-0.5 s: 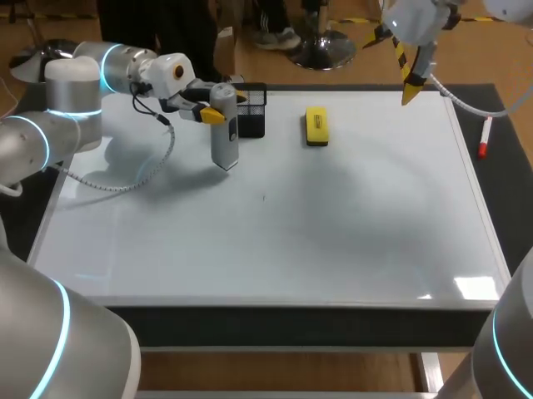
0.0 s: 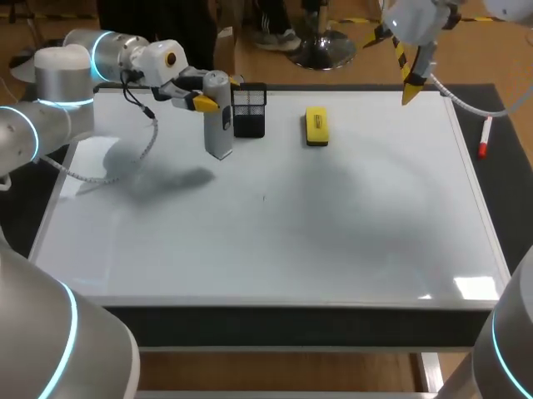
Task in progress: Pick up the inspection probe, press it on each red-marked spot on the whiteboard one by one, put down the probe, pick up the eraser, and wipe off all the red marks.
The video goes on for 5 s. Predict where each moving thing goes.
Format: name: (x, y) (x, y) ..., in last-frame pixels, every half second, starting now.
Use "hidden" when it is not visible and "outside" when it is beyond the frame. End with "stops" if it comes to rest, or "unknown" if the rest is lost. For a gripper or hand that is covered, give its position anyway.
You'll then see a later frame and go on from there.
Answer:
grey inspection probe: (218, 116) (225, 94) (233, 73) (240, 52) (242, 55) (245, 57) (247, 60) (248, 64) (248, 71) (247, 77) (248, 83)
robot's left gripper: (225, 93) (228, 65) (243, 38) (248, 27) (252, 27) (253, 30) (253, 33) (254, 37) (254, 43) (253, 51) (253, 59)

